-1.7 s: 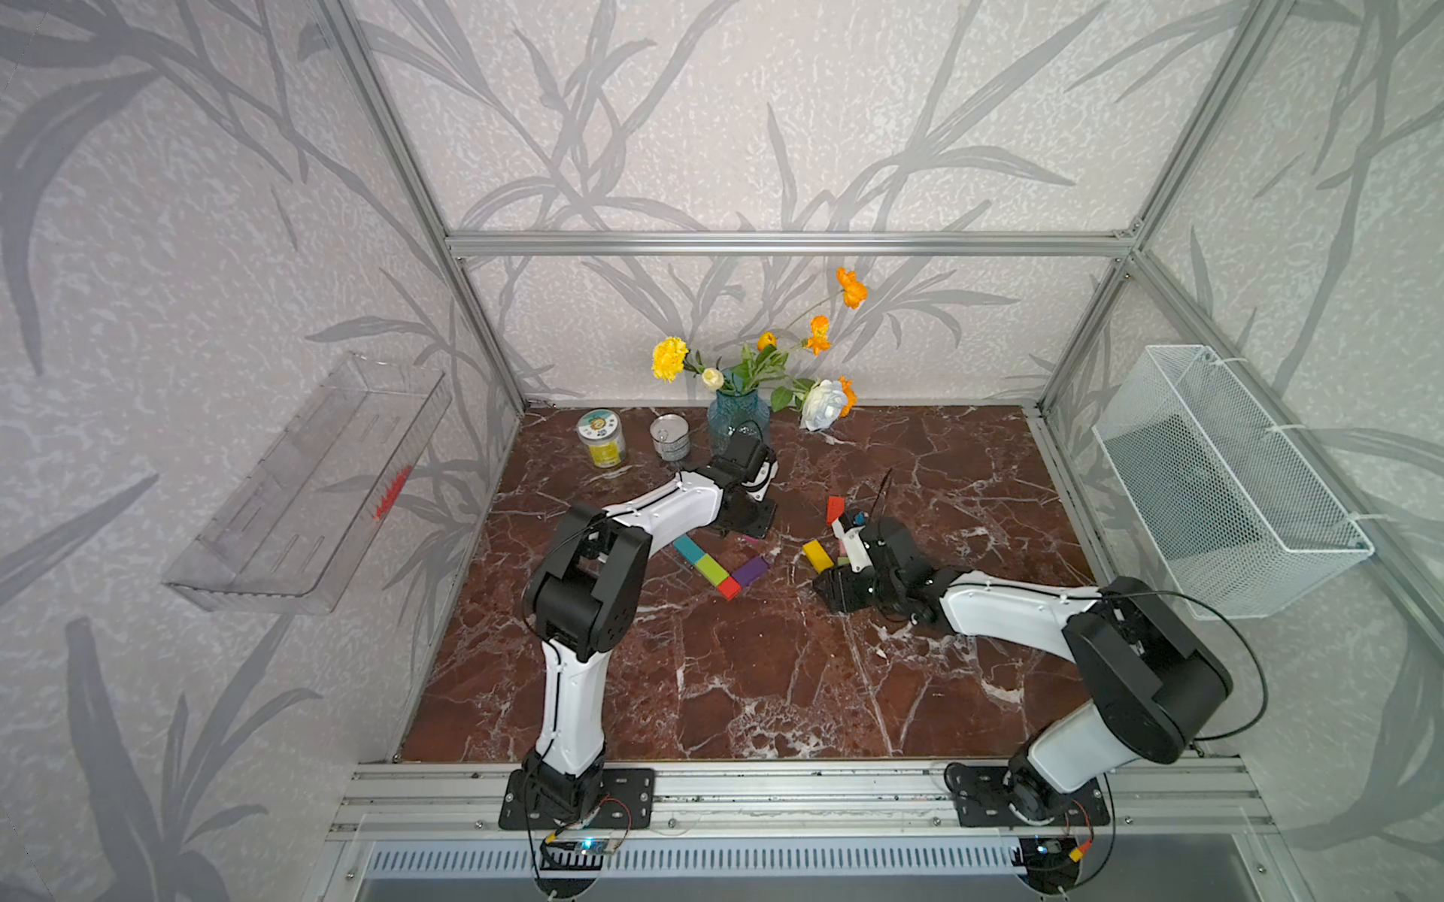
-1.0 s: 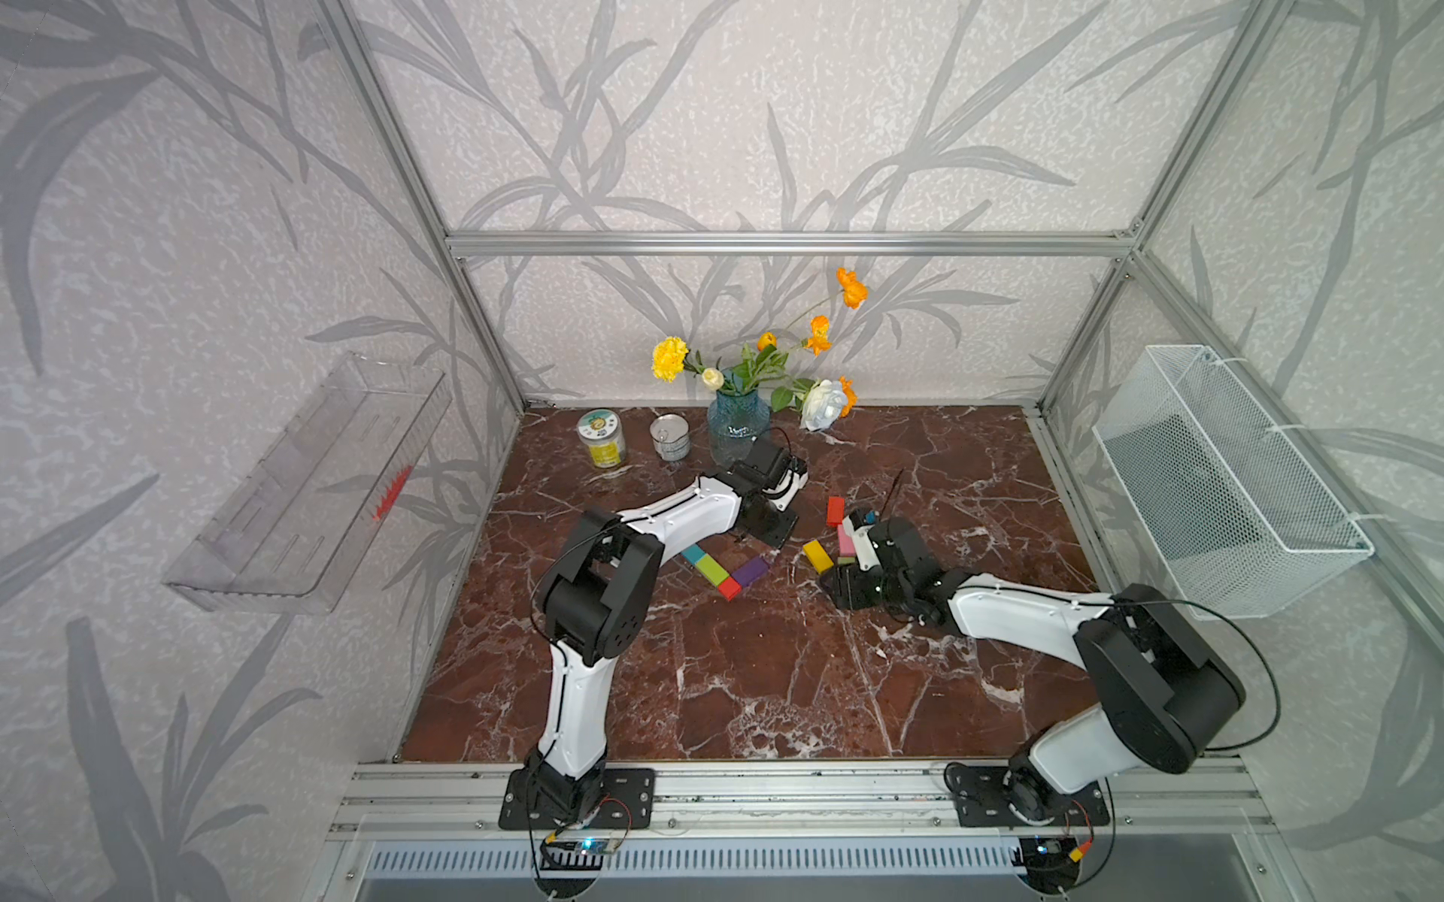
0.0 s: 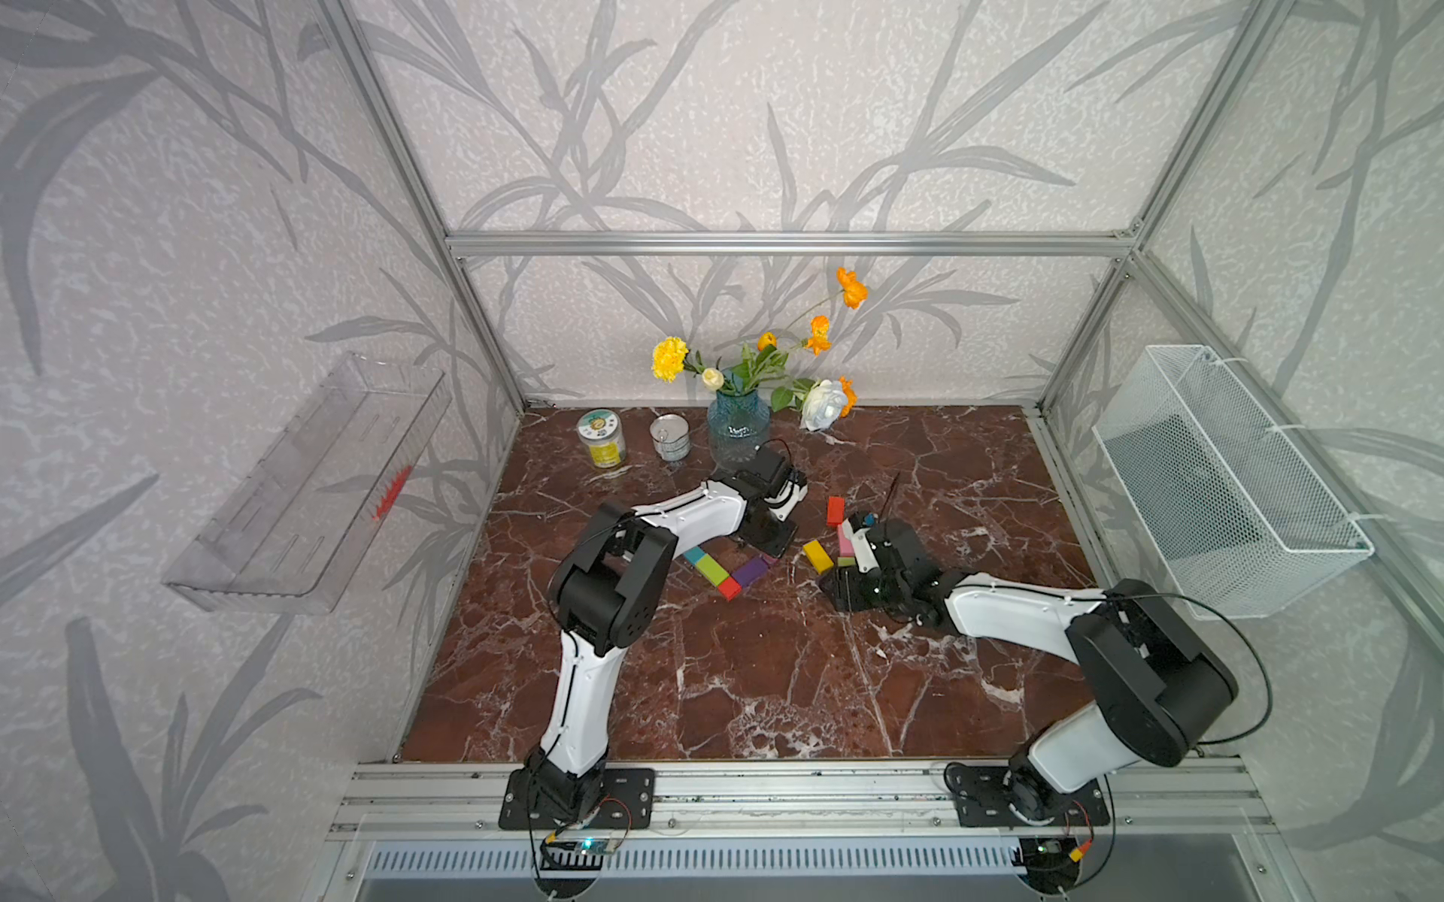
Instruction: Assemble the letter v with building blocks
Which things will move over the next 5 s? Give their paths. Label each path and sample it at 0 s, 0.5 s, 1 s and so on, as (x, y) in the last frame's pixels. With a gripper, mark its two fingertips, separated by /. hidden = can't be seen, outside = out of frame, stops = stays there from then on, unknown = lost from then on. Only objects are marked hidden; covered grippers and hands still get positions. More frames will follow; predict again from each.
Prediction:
robot's left gripper: (777, 541)/(787, 547) (768, 536)/(792, 549) (762, 506)/(784, 516) (751, 534)/(755, 536) (747, 541)/(748, 541) (742, 558)/(742, 558) stops
robot's right gripper: (822, 585)/(851, 580) (821, 585)/(850, 580) (814, 583)/(826, 581) (791, 588)/(792, 588) (778, 584)/(779, 583) (769, 581)/(771, 581) stops

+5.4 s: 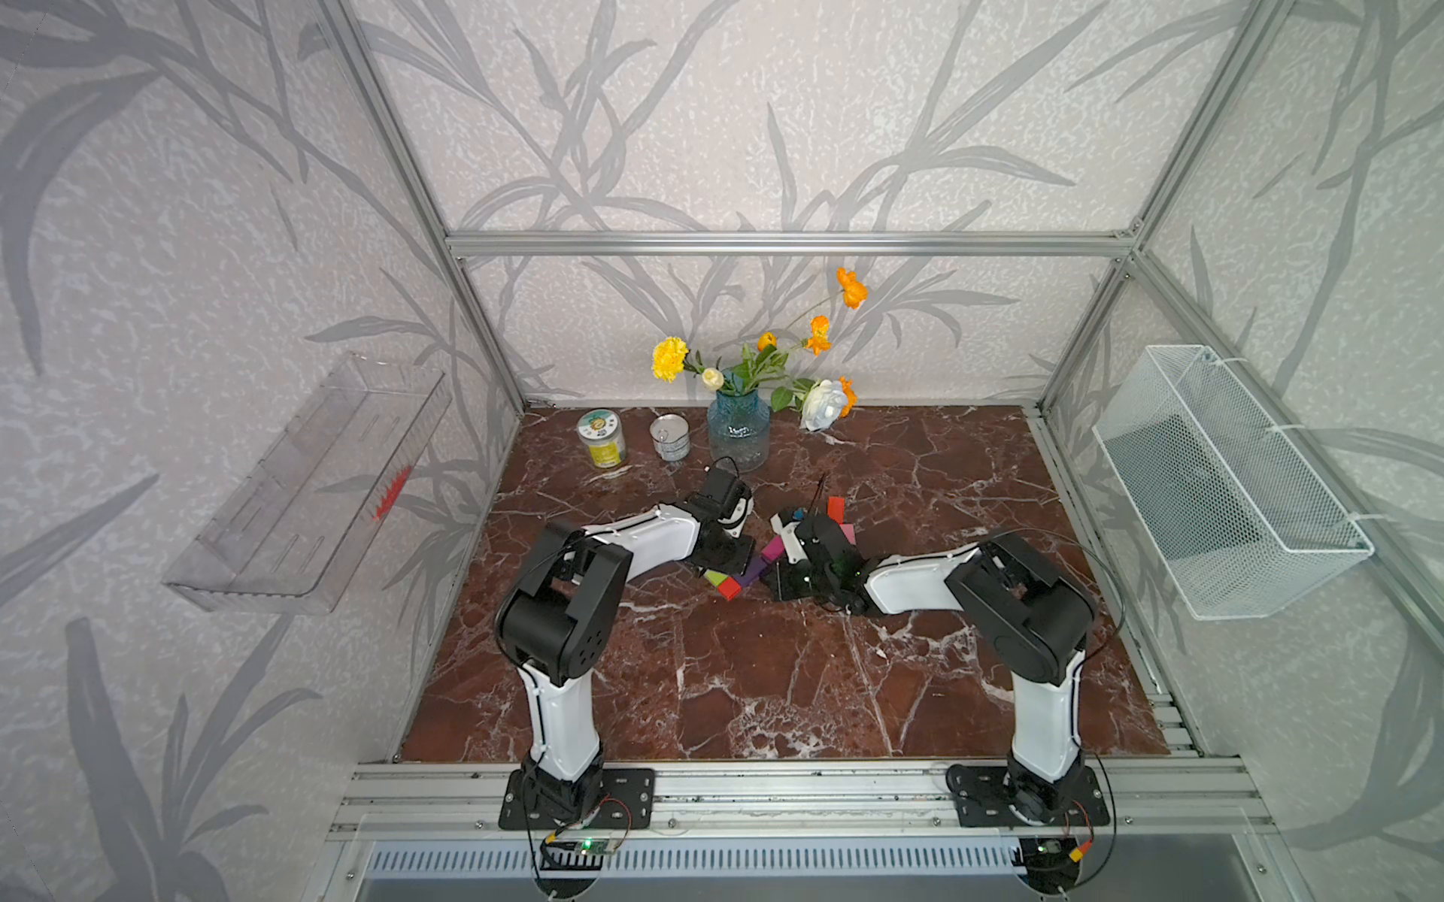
robot's left gripper: (738, 563)/(739, 563) (733, 548)/(733, 548) (722, 542)/(723, 542) (722, 575)/(723, 575) (720, 594)/(721, 594) (716, 607)/(716, 607) stops
robot's right gripper: (760, 578)/(761, 578) (767, 570)/(768, 570) (784, 529)/(786, 528) stops

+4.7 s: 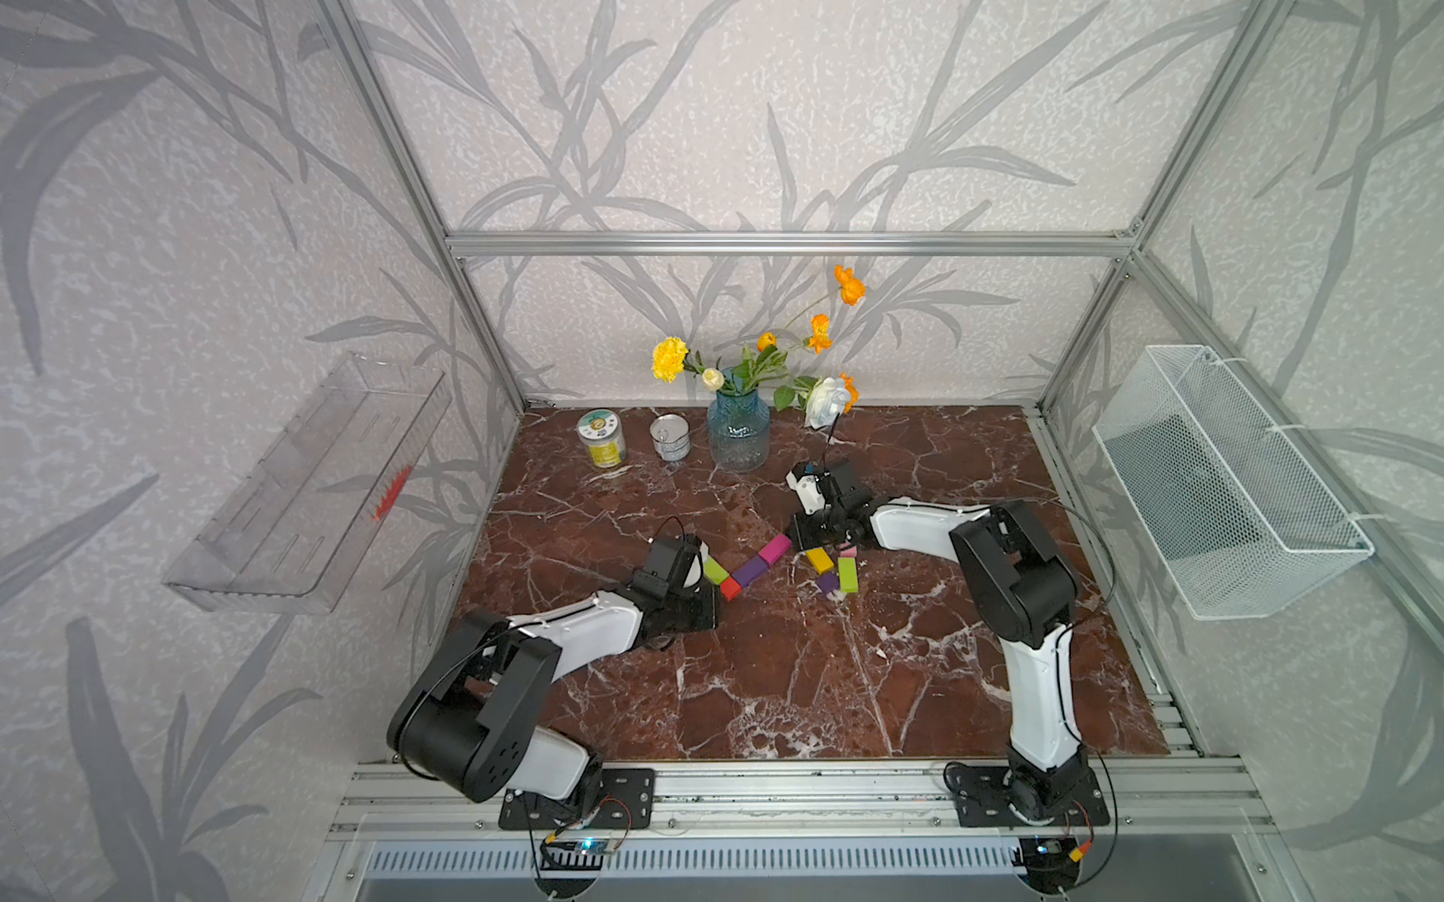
robot's left gripper: (718, 612)/(718, 612) (719, 610)/(720, 610) (719, 610)/(720, 610) (719, 610)/(720, 610) (714, 603)/(720, 602) (746, 549)/(765, 549) (782, 546)/(800, 547) (792, 550)/(810, 553) stops
robot's right gripper: (786, 534)/(787, 534) (786, 534)/(787, 534) (784, 535)/(786, 535) (786, 534)/(787, 534) (800, 510)/(812, 508) (829, 534)/(853, 526) (843, 549)/(867, 542) (836, 547)/(859, 541) (848, 548)/(862, 543) stops

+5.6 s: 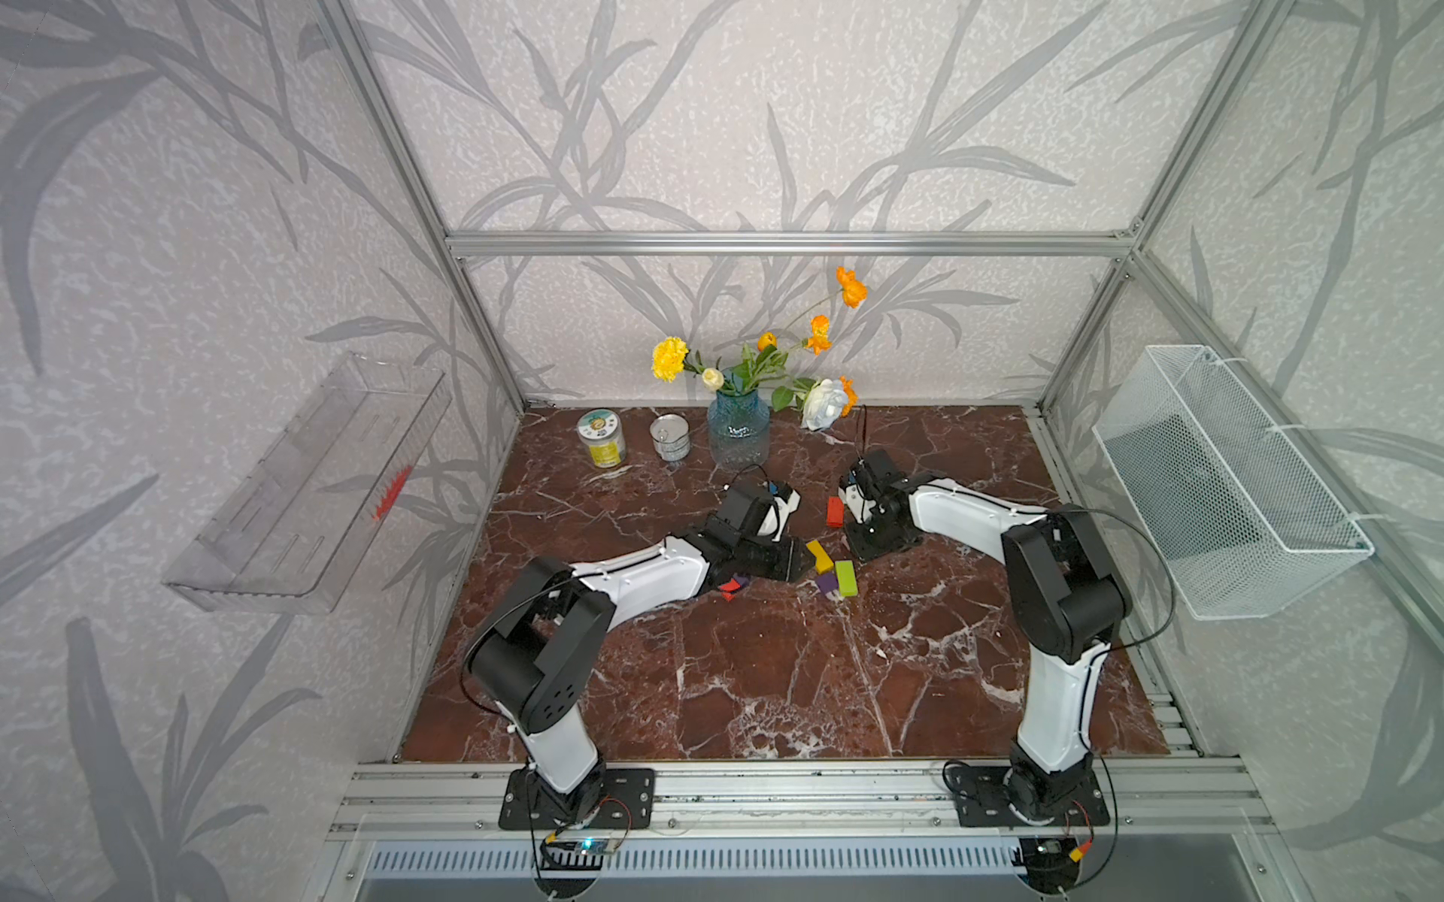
robot's left gripper: (796, 559)/(814, 563) (795, 560)/(813, 563) (792, 565)/(810, 568) (795, 564)/(813, 567) (795, 564)/(813, 568) (795, 565)/(813, 568) (796, 567)/(813, 571) (795, 568)/(813, 572) (809, 546)/(828, 549) (825, 517)/(840, 519) (817, 508)/(829, 509)
robot's right gripper: (854, 553)/(871, 547) (837, 539)/(863, 534) (830, 517)/(854, 515) (823, 520)/(846, 516) (827, 521)/(841, 517) (829, 530)/(843, 525) (832, 534)/(845, 529) (836, 538)/(850, 533) (846, 558)/(874, 551) (875, 590)/(888, 591) (861, 586)/(864, 587)

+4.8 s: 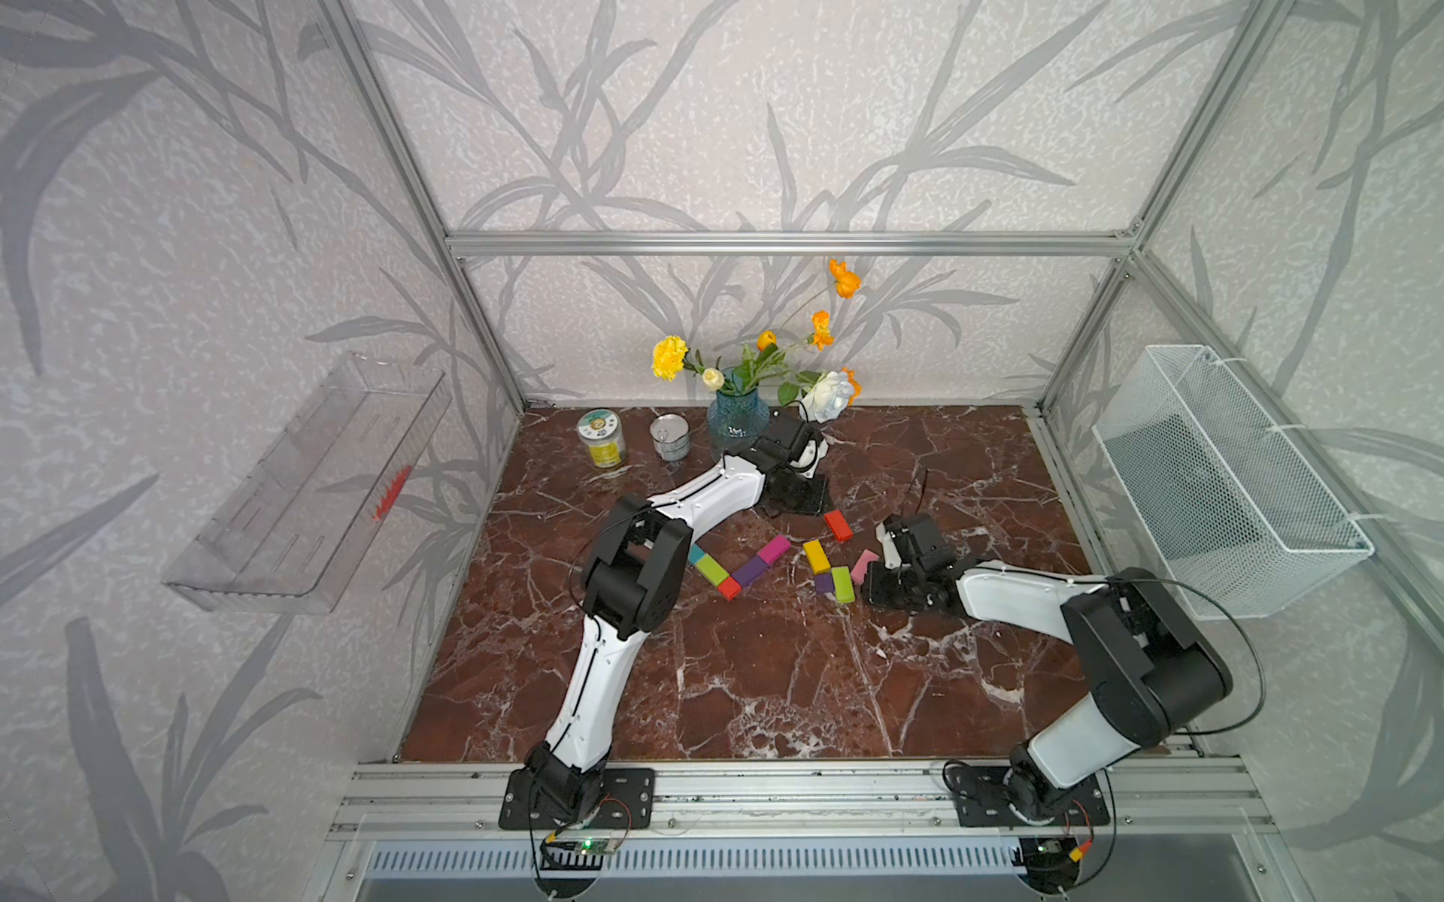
robot's left gripper: (820, 507)/(832, 508) (815, 513)/(827, 514) (811, 520)/(823, 521) (833, 533)/(834, 533) (844, 545)/(845, 545) (850, 544)/(850, 544) (853, 555)/(853, 555) (871, 572)/(871, 572) (863, 576)/(863, 576) (849, 571)/(850, 571) (848, 559)/(849, 559)
robot's right gripper: (863, 590)/(865, 591) (862, 580)/(864, 580) (885, 568)/(888, 569) (880, 551)/(881, 552) (883, 556)/(885, 556) (879, 553)/(880, 554) (879, 553)/(880, 553) (884, 554)/(885, 555) (875, 556)/(876, 556) (871, 556)/(872, 557) (886, 583)/(888, 583)

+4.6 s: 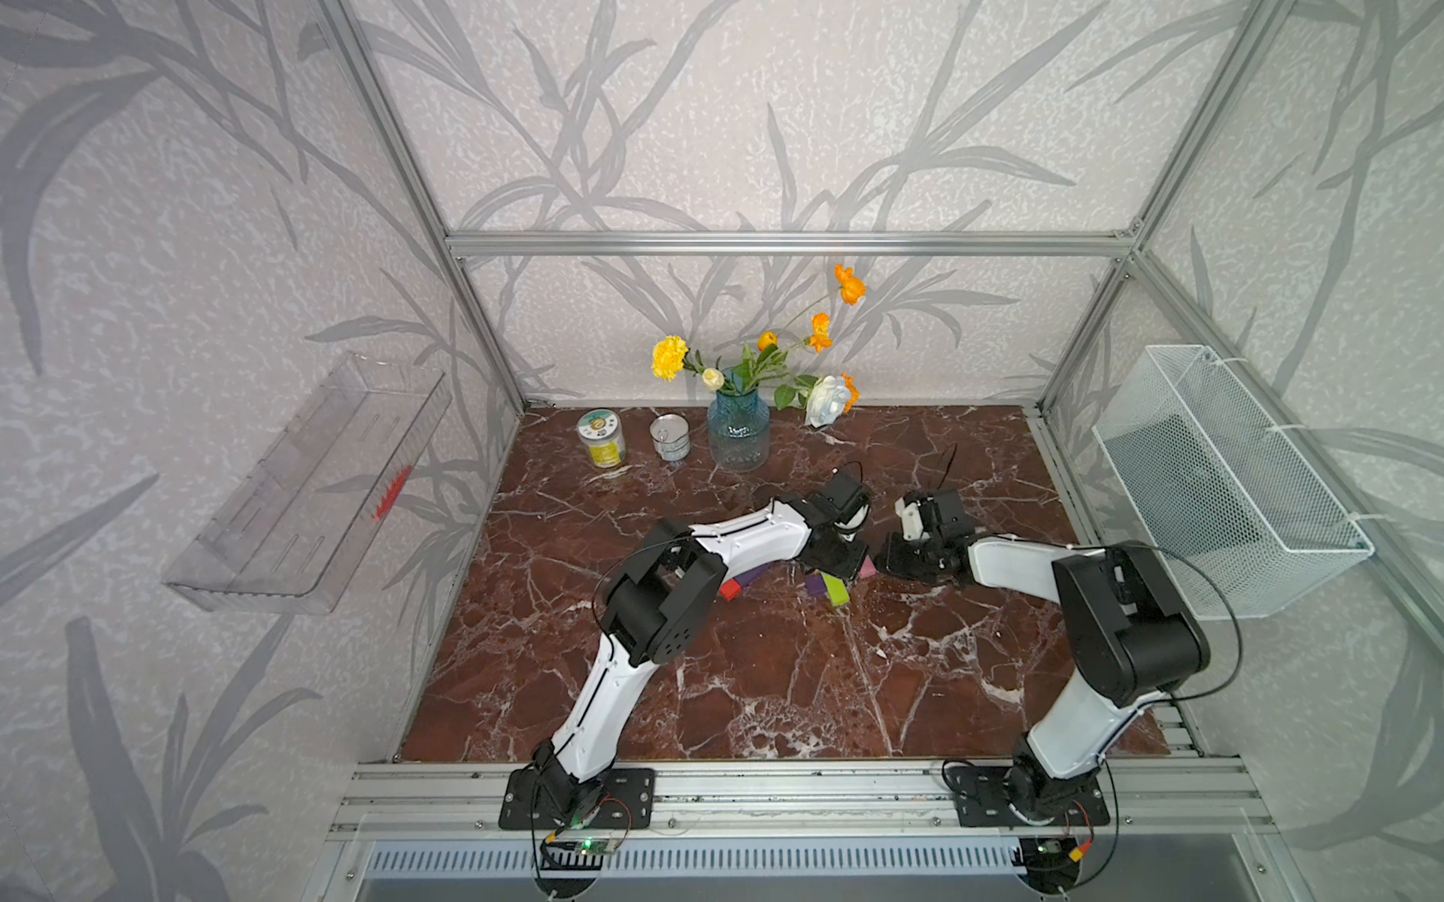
robot's left gripper: (849, 567)/(849, 567) (846, 558)/(846, 558) (832, 551)/(832, 551) stops
robot's right gripper: (876, 561)/(877, 562) (883, 590)/(884, 590) (870, 578)/(871, 578) (867, 574)/(869, 574) (866, 569)/(867, 569) (863, 562)/(864, 563) (862, 556)/(864, 557) (876, 552)/(877, 552) (860, 536)/(862, 537) stops

